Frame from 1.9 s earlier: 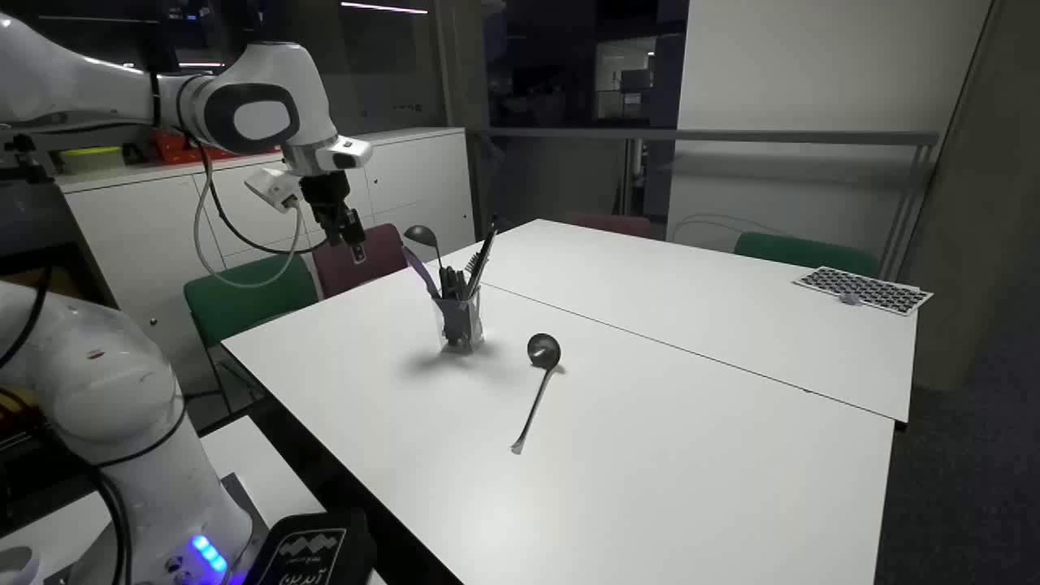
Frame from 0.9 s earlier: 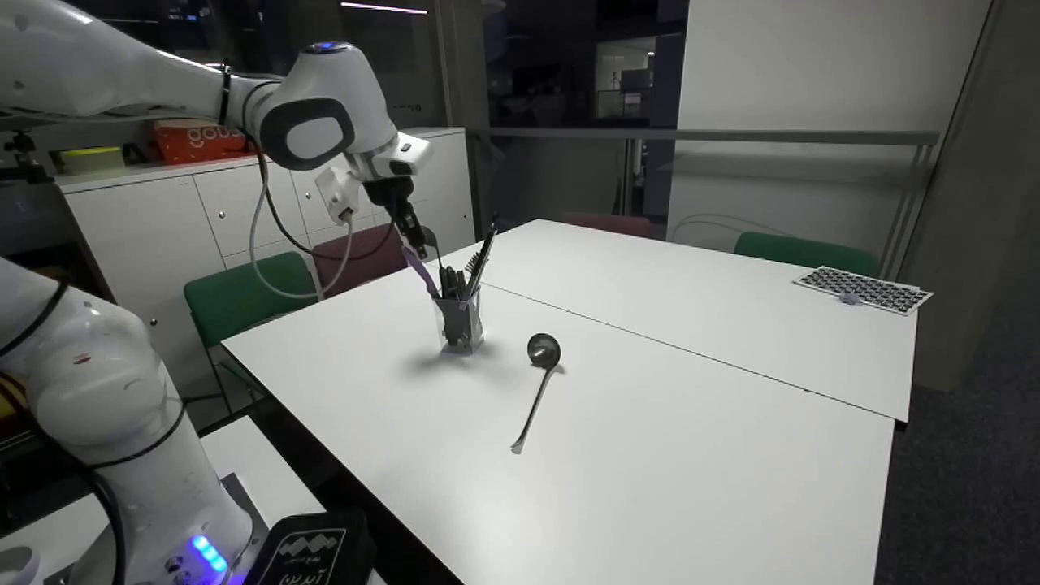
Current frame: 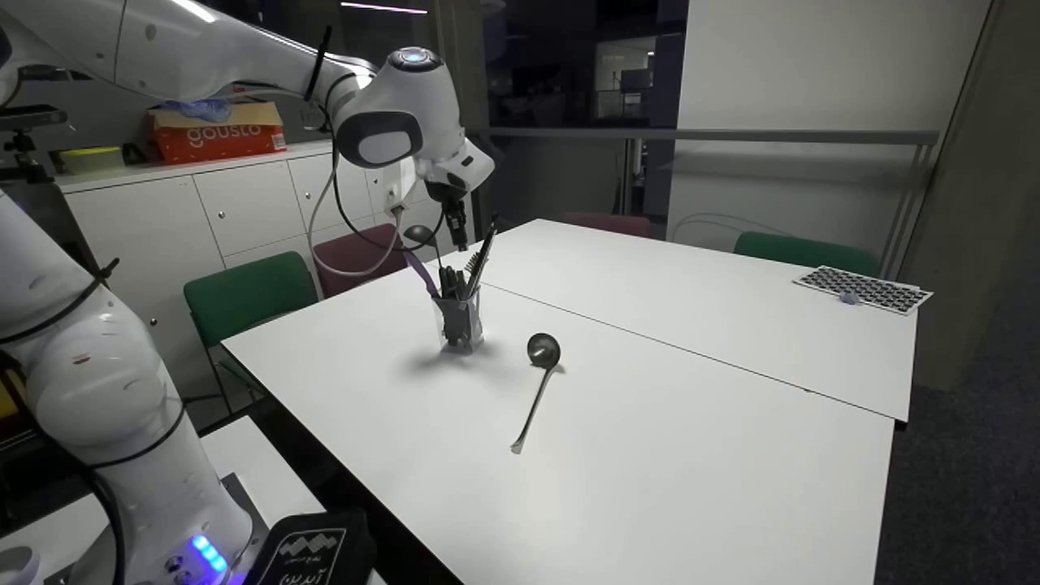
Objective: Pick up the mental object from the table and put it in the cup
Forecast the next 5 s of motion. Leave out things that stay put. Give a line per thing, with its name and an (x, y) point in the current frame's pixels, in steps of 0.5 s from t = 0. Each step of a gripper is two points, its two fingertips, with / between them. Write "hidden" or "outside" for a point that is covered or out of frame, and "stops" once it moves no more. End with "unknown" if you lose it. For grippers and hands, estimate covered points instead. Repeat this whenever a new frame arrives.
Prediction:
gripper: (465, 250)/(460, 218) (473, 260)/(472, 224) (508, 300)/(512, 265) (520, 317)/(524, 283) (519, 318)/(524, 284) (536, 329)/(544, 296) (544, 334)/(556, 306) (545, 346)/(560, 325) (541, 333)/(555, 316) (528, 341)/(540, 325) (524, 348)/(536, 332)

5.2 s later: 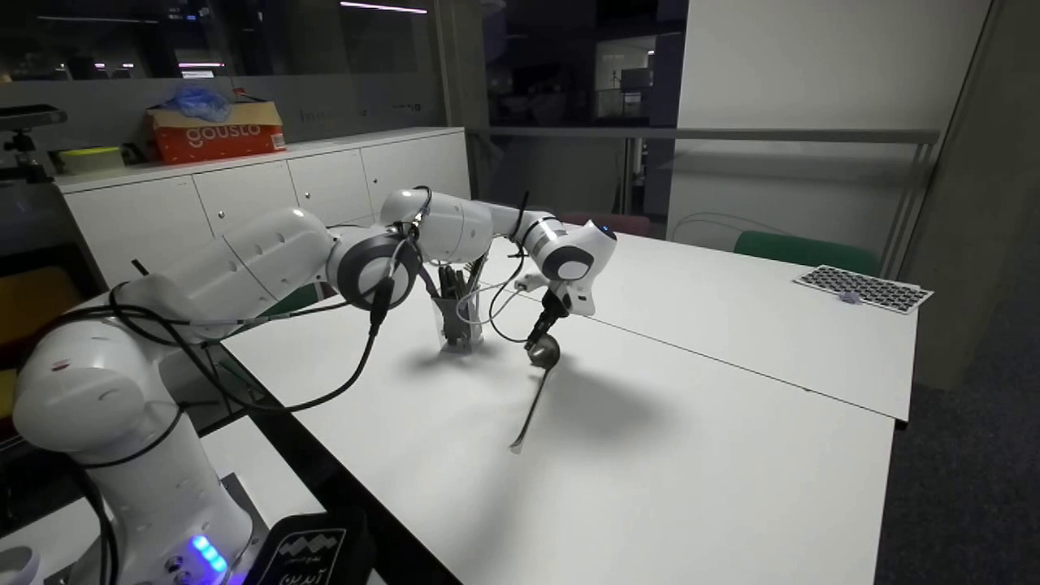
metal ladle: (540, 384) (538, 386) (538, 387) (538, 387) (538, 387) (538, 387) (538, 387) (538, 387) (530, 382) (530, 375) (543, 354)
gripper: (527, 351)/(539, 335) (539, 365)/(551, 351) (548, 357)/(559, 342) (557, 352)/(566, 340) (557, 353)/(569, 337) (548, 344)/(560, 326) (539, 345)/(552, 326) (536, 350)/(546, 336) (540, 346)/(542, 343) (545, 347)/(546, 345) (572, 321)/(573, 320)

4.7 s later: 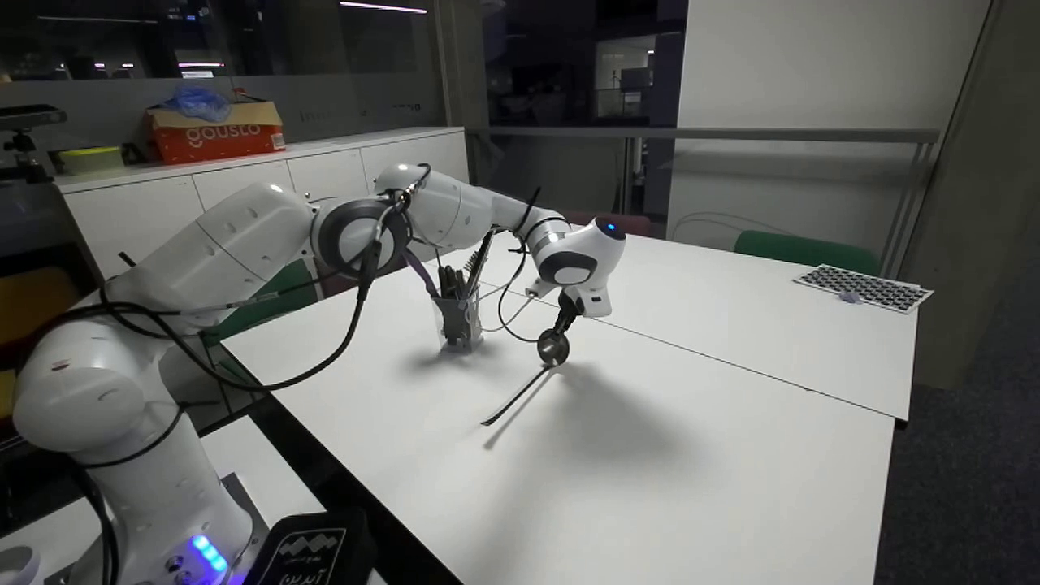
metal ladle: (535, 372) (550, 338) (556, 305) (552, 273) (540, 231) (532, 194) (520, 199) (507, 227) (502, 221) stops
gripper: (556, 341)/(557, 339) (581, 299)/(581, 297) (562, 263)/(563, 261) (552, 221)/(552, 218) (534, 177)/(534, 174) (519, 137)/(519, 134) (500, 142)/(499, 139) (491, 175)/(490, 172) (479, 167)/(478, 164) (471, 161)/(469, 158) (461, 173)/(460, 170)

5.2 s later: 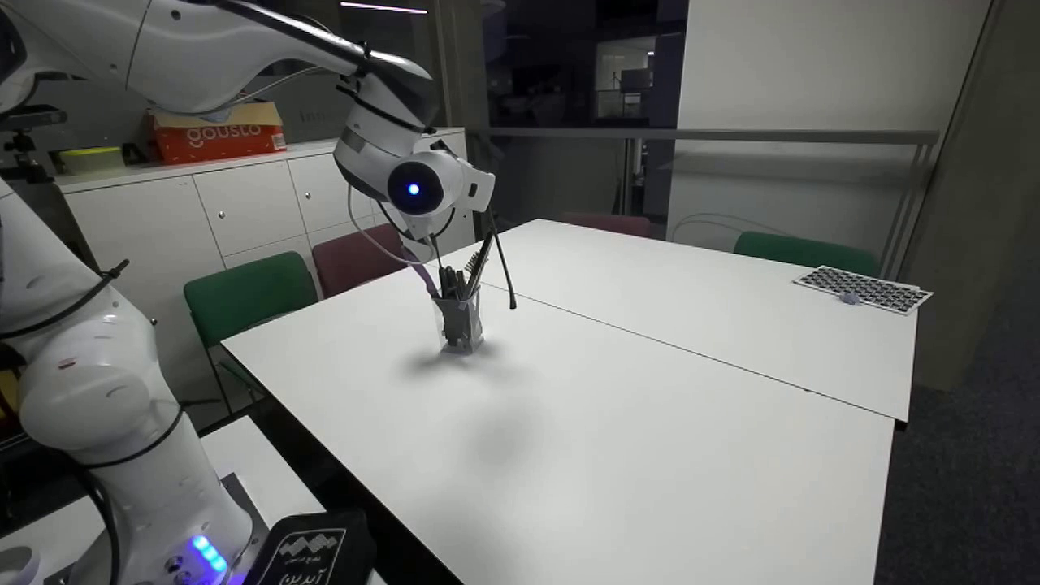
metal ladle: (494, 226) (494, 225) (491, 218) (469, 187) (451, 180) (450, 196) (457, 221) (464, 247) (466, 247) (471, 269) (473, 281)
gripper: (461, 174)/(459, 171) (460, 174)/(459, 171) (456, 162)/(455, 159) (436, 129)/(434, 126) (413, 126)/(411, 123) (425, 147)/(423, 144) (443, 169)/(443, 167) (448, 173)/(448, 171) (449, 170)/(449, 167) (454, 192)/(454, 189) (465, 215)/(464, 212)

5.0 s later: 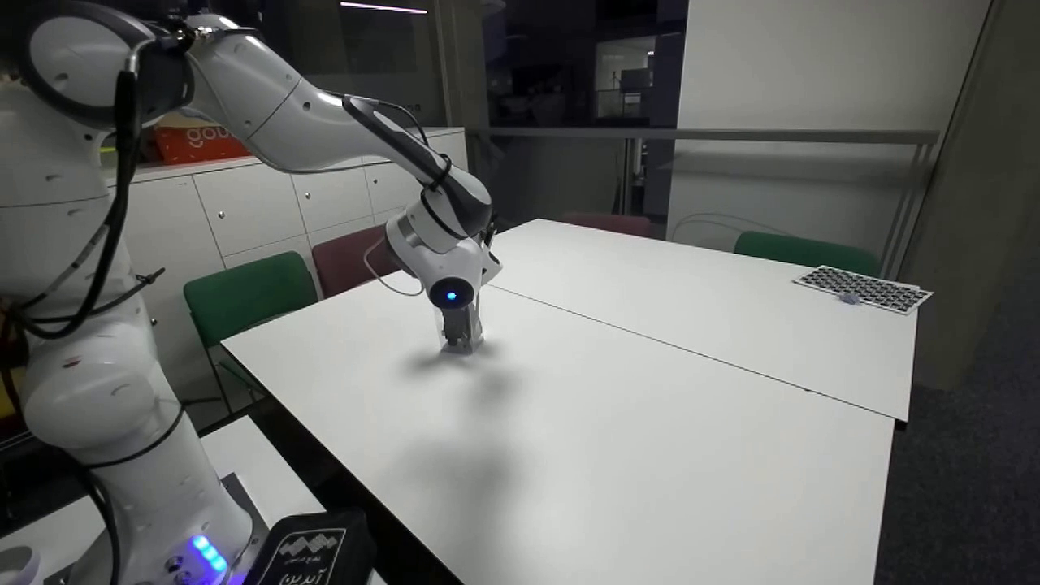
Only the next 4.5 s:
gripper: (465, 215)/(464, 212) (475, 230)/(475, 228) (474, 236)/(473, 233) (461, 235)/(461, 232) (457, 236)/(456, 233) (461, 247)/(455, 226) (452, 252)/(440, 215) (440, 292)/(434, 253) (434, 334)/(437, 299) (396, 339)/(403, 311)

